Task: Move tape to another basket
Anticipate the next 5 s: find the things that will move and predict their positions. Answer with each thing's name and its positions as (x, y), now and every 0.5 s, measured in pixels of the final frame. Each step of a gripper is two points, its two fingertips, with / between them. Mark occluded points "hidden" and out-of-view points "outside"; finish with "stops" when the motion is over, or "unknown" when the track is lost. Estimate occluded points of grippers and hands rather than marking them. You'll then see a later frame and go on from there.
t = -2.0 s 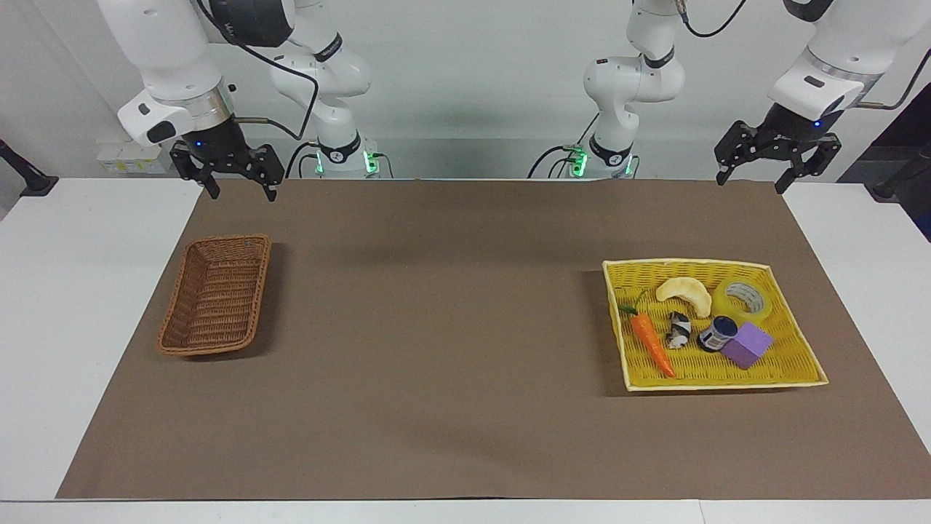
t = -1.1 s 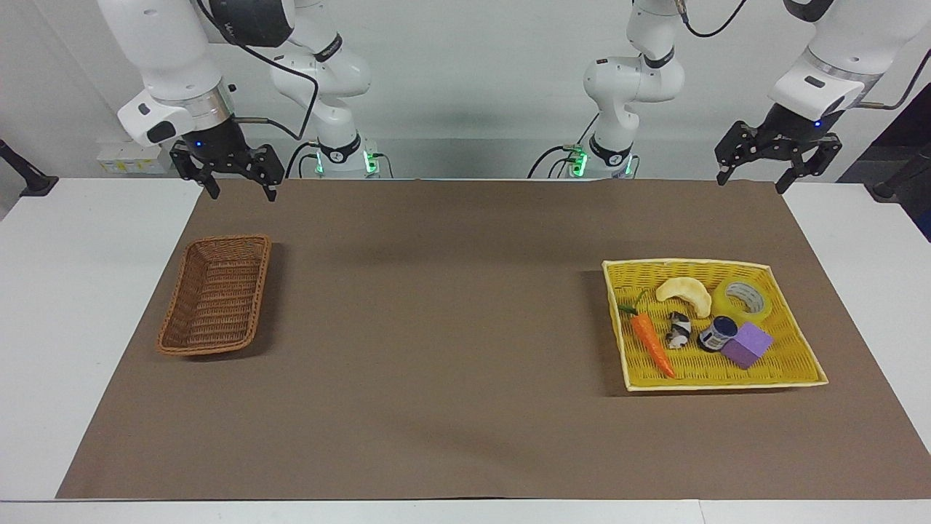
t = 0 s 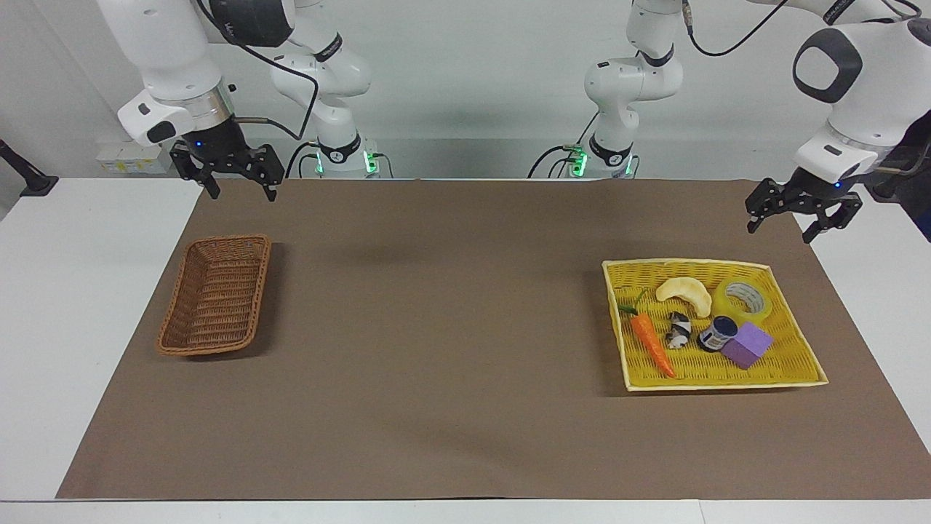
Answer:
yellow tape roll: (743, 300) (743, 300) (743, 300) (743, 300) (743, 300) (739, 301) (735, 296) (692, 288) (607, 298) (541, 299) (488, 286)
robot's left gripper: (754, 230)/(806, 238) (746, 255)/(794, 264) (751, 284)/(795, 292) (743, 294)/(786, 302) (740, 294)/(782, 303) (747, 300)/(765, 304) (763, 300)/(773, 303) (720, 289)/(730, 291) (629, 297)/(638, 299) (560, 299)/(569, 300) (506, 283)/(514, 283)
robot's right gripper: (218, 195)/(271, 197) (218, 195)/(271, 197) (218, 195)/(271, 197) (222, 194)/(274, 197) (215, 194)/(267, 198) (218, 202)/(269, 206) (254, 229)/(300, 227) (293, 239)/(333, 226) (347, 259)/(379, 239) (407, 275)/(441, 254) (437, 295)/(473, 277)

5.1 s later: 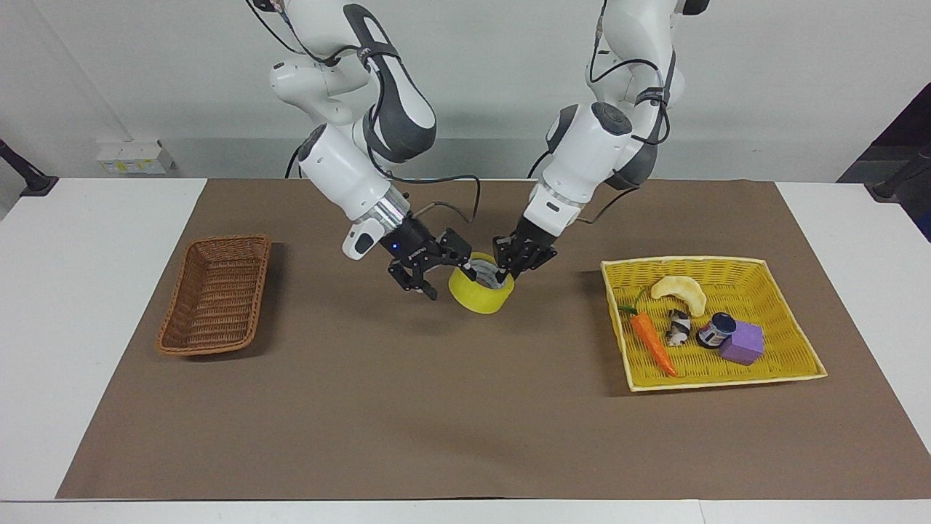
yellow tape roll: (480, 284) (473, 287) (471, 287) (478, 285) (462, 280) (402, 287) (339, 269) (271, 255) (218, 250) (190, 249) (197, 259)
robot's left gripper: (500, 281)/(509, 282) (492, 283)/(500, 283) (490, 284)/(498, 283) (477, 278)/(510, 278) (540, 278)/(580, 284) (623, 275)/(670, 284) (694, 227)/(749, 236) (727, 205)/(782, 213) stops
robot's right gripper: (437, 296)/(473, 278) (445, 299)/(469, 288) (444, 300)/(467, 290) (452, 298)/(473, 289) (436, 297)/(457, 289) (376, 302)/(397, 296) (310, 284)/(332, 280) (246, 266)/(271, 264) (179, 255)/(204, 258) (154, 252)/(178, 256) (158, 261)/(181, 264)

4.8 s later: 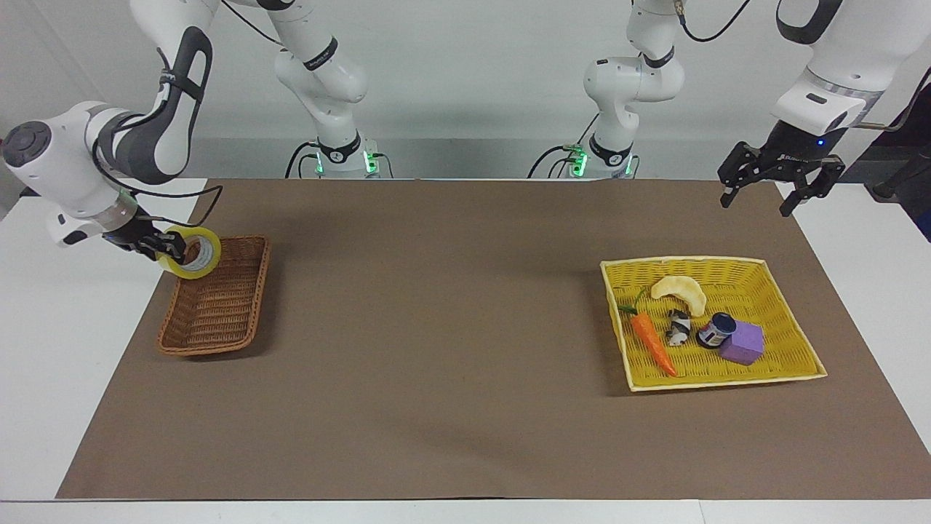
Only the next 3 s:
yellow tape roll: (189, 252) (206, 267) stops
robot's right gripper: (156, 258)/(180, 260) (174, 271)/(197, 272) (165, 269)/(209, 270) (190, 271)/(235, 275) (223, 270)/(269, 276) (225, 264)/(272, 269) (203, 218)/(254, 223)

